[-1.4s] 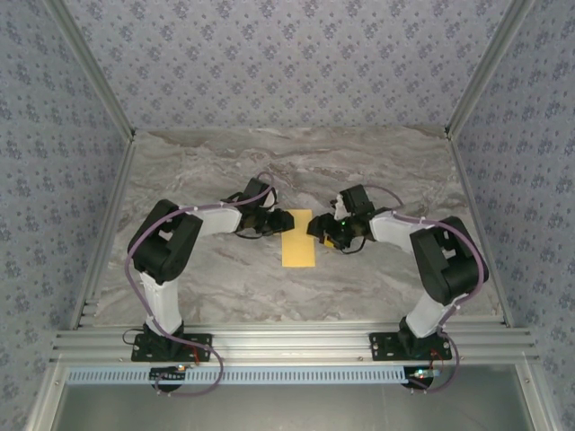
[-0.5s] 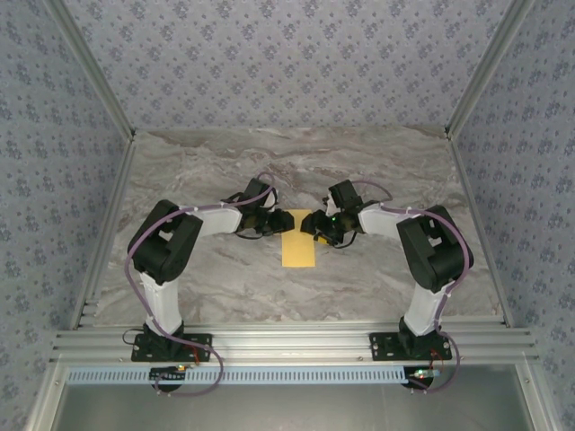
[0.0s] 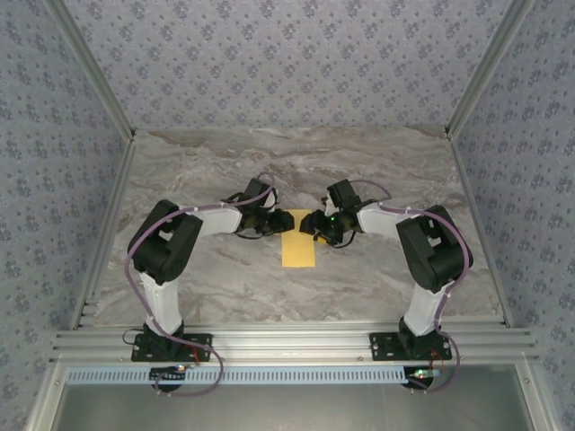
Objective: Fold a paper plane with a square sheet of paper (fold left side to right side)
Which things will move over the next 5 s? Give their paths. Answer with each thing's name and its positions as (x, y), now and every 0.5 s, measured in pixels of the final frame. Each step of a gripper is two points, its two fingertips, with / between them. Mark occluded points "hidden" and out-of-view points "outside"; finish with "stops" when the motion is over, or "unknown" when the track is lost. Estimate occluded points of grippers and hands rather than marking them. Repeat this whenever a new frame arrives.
robot's left gripper: (285, 230)/(293, 227) (285, 230)/(293, 227) (285, 230)/(293, 227) (285, 230)/(293, 227) (285, 230)/(293, 227) (283, 228)/(294, 225) (273, 226)/(289, 229) (291, 258)/(311, 269) (297, 252)/(317, 266) (301, 253)/(309, 259) (307, 258)/(307, 258)
robot's right gripper: (301, 232)/(314, 239) (299, 230)/(312, 236) (302, 244)/(316, 250) (301, 246)/(315, 252) (297, 242)/(311, 248) (297, 236)/(310, 243) (295, 226)/(306, 234) (292, 218)/(302, 227) stops

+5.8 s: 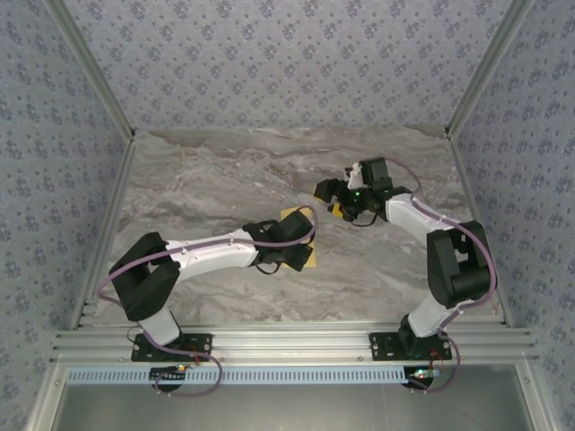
robot's left gripper: (301, 254)/(301, 254) (287, 245)/(287, 245) stops
robot's right gripper: (312, 196)/(327, 209) (316, 245)/(319, 246) (310, 254)/(312, 255) (311, 255)/(313, 256) (311, 256)/(313, 256) (311, 256)/(313, 256) (310, 256)/(313, 256) (309, 255)/(312, 256) (299, 239)/(300, 239) (293, 236)/(295, 237) (297, 240)/(299, 241)

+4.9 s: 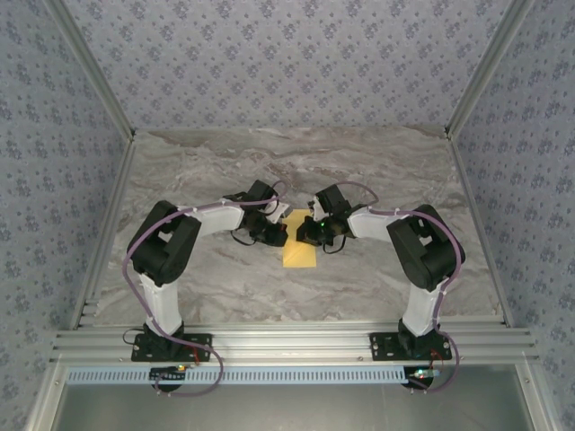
robot's left gripper: (284, 243)/(284, 243) (284, 243)/(284, 243) (280, 239)/(285, 240) (293, 253)/(297, 254) (289, 262)/(294, 262) (286, 266)/(291, 266) (286, 258)/(291, 259) (288, 260)/(294, 260) (287, 261)/(290, 261) stops

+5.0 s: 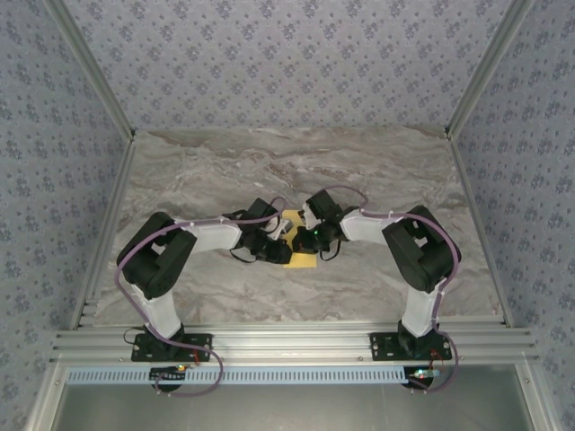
robot's left gripper: (286, 261)/(289, 262) (286, 261)/(289, 262) (287, 260)/(291, 261) (302, 252)/(306, 253) (298, 257)/(303, 258) (295, 261)/(299, 262) (282, 268)/(285, 268) (272, 260)/(280, 260) (283, 241)/(292, 241) (289, 237)/(290, 237) (285, 239)/(285, 239)
robot's right gripper: (295, 250)/(295, 251) (308, 241)/(308, 241) (313, 238)/(313, 238) (313, 238)/(313, 238) (313, 239)/(313, 239) (314, 239)/(314, 239) (314, 239)/(314, 239) (314, 228)/(323, 230) (324, 232)/(337, 235) (320, 232)/(334, 236) (300, 238)/(313, 243)

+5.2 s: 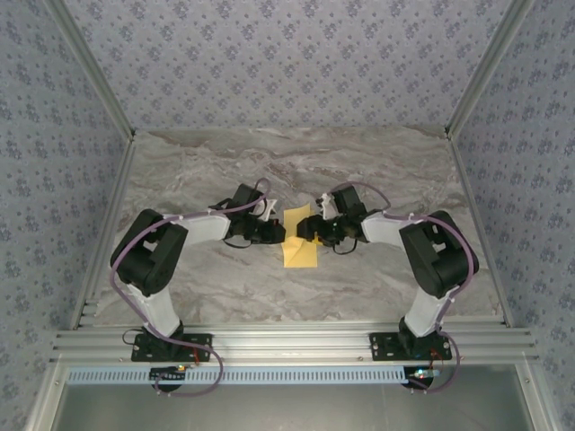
yellow paper: (299, 237) (304, 228) (305, 175) (293, 191) (280, 206) (268, 222) (273, 232) (278, 243) (285, 249) (291, 249) (291, 249)
robot's left gripper: (284, 239)/(285, 239) (260, 224)/(272, 220) (264, 198)/(271, 192) (280, 190)/(281, 188) (281, 193)/(281, 193) (262, 235)/(262, 235) (266, 249)/(266, 249) (283, 255)/(287, 257) (300, 253)/(314, 258) (270, 230)/(287, 228) (262, 246)/(275, 238)
robot's right gripper: (295, 235)/(307, 239) (306, 223)/(306, 223) (309, 179)/(309, 179) (293, 175)/(293, 176) (309, 174)/(313, 177) (386, 203)/(416, 215) (396, 214)/(429, 228) (392, 217)/(425, 230) (380, 221)/(410, 233) (332, 229)/(349, 233) (290, 218)/(297, 219)

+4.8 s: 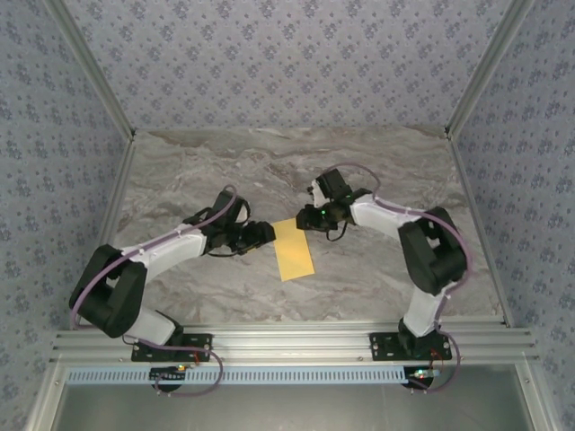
yellow paper: (291, 249) (291, 249) (295, 248) (299, 248) stops
robot's left gripper: (260, 245)/(273, 238) (263, 244)/(276, 237) (264, 244)/(277, 237) (272, 250)/(282, 244) (283, 251)/(293, 246) (283, 255)/(296, 251) (284, 257)/(297, 253) (291, 254)/(303, 249) (290, 254)/(302, 247) stops
robot's right gripper: (298, 225)/(306, 226) (288, 219)/(295, 219) (298, 219)/(305, 220) (303, 220)/(308, 221) stops

